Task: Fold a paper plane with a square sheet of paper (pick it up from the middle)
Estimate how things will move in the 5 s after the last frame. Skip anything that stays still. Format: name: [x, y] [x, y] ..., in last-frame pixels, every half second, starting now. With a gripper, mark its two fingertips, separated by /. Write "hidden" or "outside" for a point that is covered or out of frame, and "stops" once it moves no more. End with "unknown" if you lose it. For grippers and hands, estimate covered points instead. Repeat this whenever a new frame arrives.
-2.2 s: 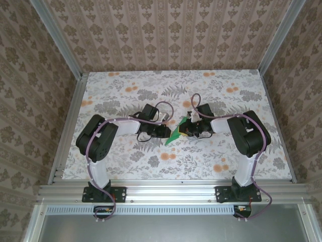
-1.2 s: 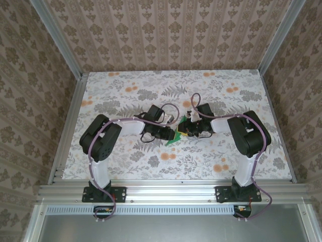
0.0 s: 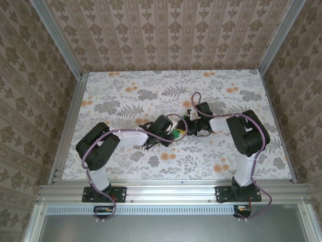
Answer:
green folded paper: [179, 129] [179, 128] [178, 128] [178, 127] [178, 127] [178, 127] [179, 127] [181, 127] hidden hidden [184, 125]
robot's left gripper: [168, 135]/[171, 138] [168, 133]/[169, 134] [167, 133]/[170, 135] [164, 132]/[170, 136] [165, 135]/[170, 139] [165, 133]/[170, 136] [167, 134]/[168, 135] [169, 133]/[170, 133] [170, 132]/[170, 133] [170, 132]/[170, 133] [162, 129]/[170, 136]

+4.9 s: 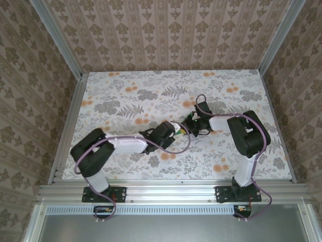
green folded paper: [184, 125] [178, 127] [173, 129] stops
robot's left gripper: [163, 130]/[170, 137] [158, 128]/[165, 131] [163, 135]/[166, 135] [165, 139]/[168, 139] [166, 139]/[168, 139] [166, 139]/[168, 139] [166, 140]/[168, 140] [165, 140]/[168, 141] [167, 135]/[169, 135] [168, 140]/[169, 141] [168, 142]/[170, 142]
robot's right gripper: [179, 130]/[180, 130] [177, 131]/[177, 131] [172, 135]/[172, 135] stops

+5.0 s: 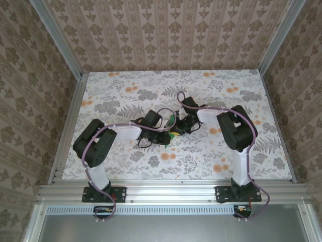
robot's left gripper: [168, 142]/[170, 142] [168, 143]/[169, 143] [167, 144]/[168, 144] [167, 146]/[168, 146] [166, 148]/[167, 148] [164, 144]/[166, 145] [168, 141]/[168, 141] stops
robot's right gripper: [171, 133]/[172, 134] [171, 133]/[172, 134] [171, 134]/[172, 134] [171, 133]/[172, 134] [171, 133]/[172, 134] [171, 134]/[172, 134] [171, 133]/[172, 134] [170, 133]/[172, 134] [171, 133]/[172, 134] [170, 133]/[172, 134] [179, 126]/[181, 127]

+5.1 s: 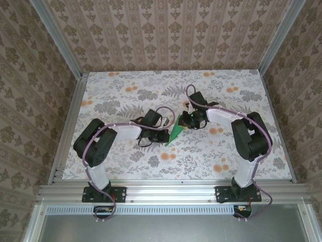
robot's right gripper: [179, 125]/[181, 126] [185, 124]/[188, 126] [176, 131]/[177, 131] [176, 132]/[176, 133] [175, 132]/[176, 132] [177, 126]/[179, 127] [179, 118]/[185, 121] [176, 120]/[179, 122] stops

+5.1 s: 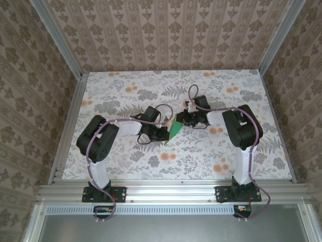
robot's left gripper: [168, 139]/[168, 139] [169, 135]/[170, 135] [171, 128]/[172, 128] [167, 130]/[170, 130] [163, 133]/[169, 133] [165, 133]/[171, 134] [169, 129]/[173, 130] [173, 131]/[175, 131] stops

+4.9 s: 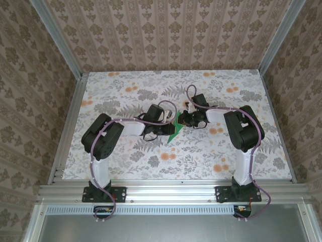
robot's left gripper: [173, 131]/[174, 131] [173, 131]/[174, 131] [173, 132]/[173, 132] [173, 132]/[173, 132] [173, 132]/[173, 132] [172, 132]/[173, 132] [172, 131]/[172, 131] [172, 134]/[172, 134] [172, 134]/[172, 134] [172, 134]/[172, 134] [170, 137]/[170, 137]
robot's right gripper: [178, 123]/[179, 123] [178, 122]/[180, 123] [176, 114]/[178, 115] [174, 122]/[174, 123] [175, 119]/[175, 119] [171, 121]/[171, 122] [170, 114]/[170, 114] [174, 101]/[175, 102] [170, 111]/[170, 111] [169, 118]/[170, 118] [170, 118]/[170, 118]

